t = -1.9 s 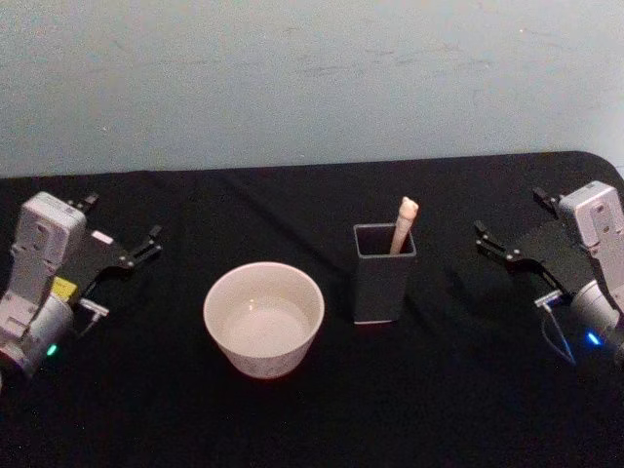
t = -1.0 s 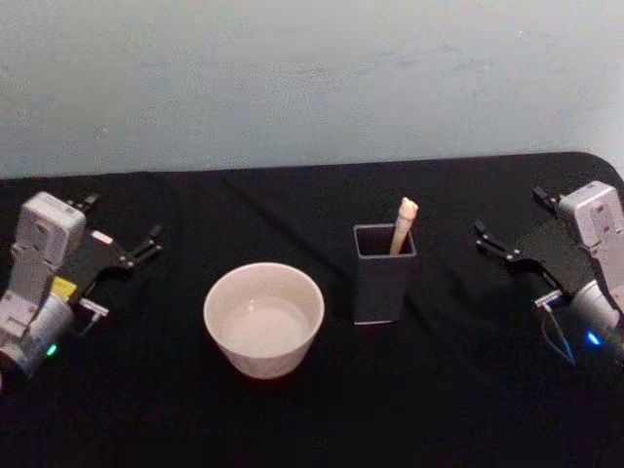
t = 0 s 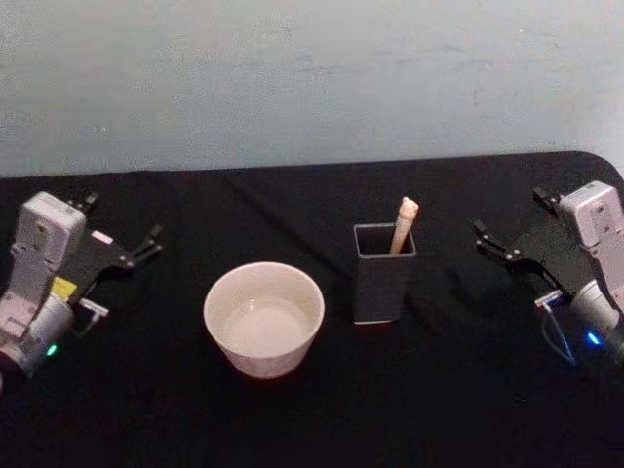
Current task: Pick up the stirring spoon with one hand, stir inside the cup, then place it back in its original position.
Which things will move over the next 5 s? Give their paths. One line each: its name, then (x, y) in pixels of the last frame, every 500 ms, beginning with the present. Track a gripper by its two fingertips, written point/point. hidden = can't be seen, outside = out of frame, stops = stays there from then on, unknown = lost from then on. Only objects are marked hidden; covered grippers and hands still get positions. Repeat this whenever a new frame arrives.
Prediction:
metal spoon with beige handle: (394, 252) (394, 252) (394, 252) (394, 252) (394, 252) (394, 252) (394, 252) (394, 252) (394, 252) (393, 228) (378, 213)
robot's right gripper: (482, 226)/(538, 195) (481, 227)/(537, 196) (453, 232)/(505, 202) (415, 240)/(461, 209) (384, 225)/(430, 197) (373, 225)/(418, 197) (377, 221)/(414, 199) (389, 214)/(404, 205) (392, 213)/(402, 207) (385, 192)/(395, 184) (394, 150)/(405, 141)

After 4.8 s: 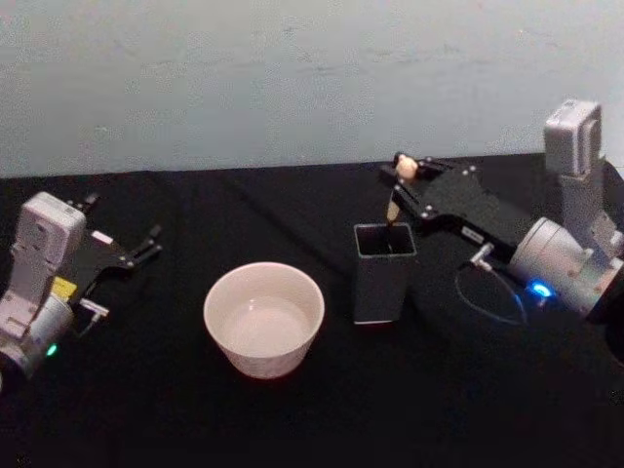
metal spoon with beige handle: (392, 214) (356, 211) (320, 209) (283, 237) (263, 267) (261, 279) (273, 283) (286, 286) (281, 283) (277, 280) (270, 283)
robot's right gripper: (388, 171)/(398, 163) (393, 128)/(404, 117) (328, 149)/(337, 136) (267, 207)/(274, 193) (247, 241)/(252, 227) (242, 252)/(247, 238) (259, 251)/(265, 237) (271, 270)/(276, 256) (237, 283)/(243, 268) (245, 250)/(252, 237) (266, 254)/(273, 241)

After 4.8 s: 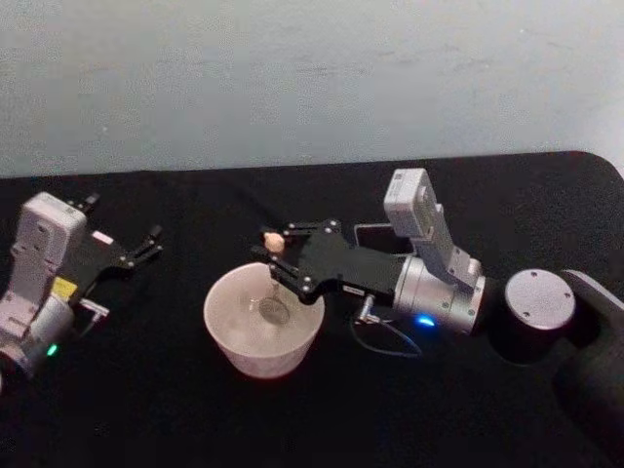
metal spoon with beige handle: (274, 279) (265, 290) (255, 302) (256, 289) (277, 282) (276, 282) (260, 286) (252, 288) (274, 278) (287, 290) (267, 305)
robot's right gripper: (258, 249)/(265, 236) (274, 267)/(280, 254) (244, 286)/(250, 271) (239, 254)/(246, 241) (260, 245)/(267, 232) (275, 264)/(282, 251) (240, 285)/(247, 271) (237, 252)/(244, 239) (259, 241)/(266, 229) (280, 255)/(287, 242) (251, 284)/(257, 270)

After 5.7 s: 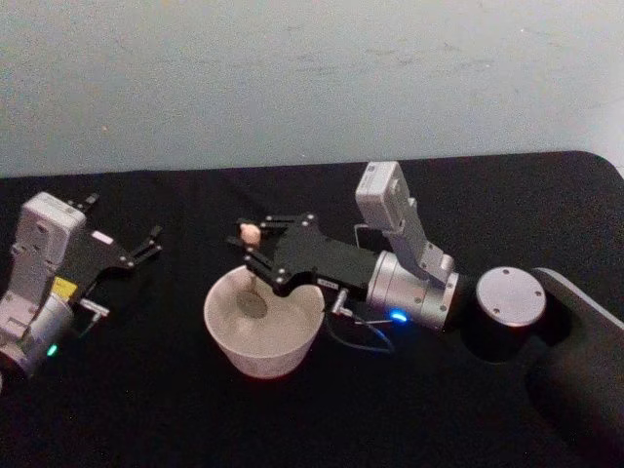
metal spoon with beige handle: (252, 271) (271, 263) (281, 229) (306, 203) (351, 190) (397, 177) (399, 204) (394, 228) (386, 245) (385, 251) (386, 252)
robot's right gripper: (235, 240)/(242, 227) (256, 230)/(263, 218) (261, 211)/(269, 199) (301, 148)/(309, 135) (361, 125)/(370, 111) (395, 139)/(404, 126) (397, 162)/(406, 151) (386, 195)/(395, 185) (378, 214)/(386, 205) stops

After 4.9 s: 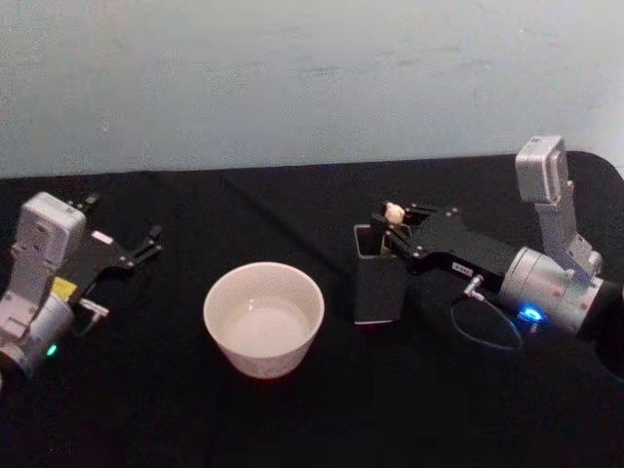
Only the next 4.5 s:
robot's right gripper: (378, 219)/(386, 210) (372, 221)/(389, 204) (363, 231)/(398, 196) (362, 233)/(400, 194) (368, 197)/(408, 158) (440, 154)/(494, 133) (432, 215)/(484, 197) stops

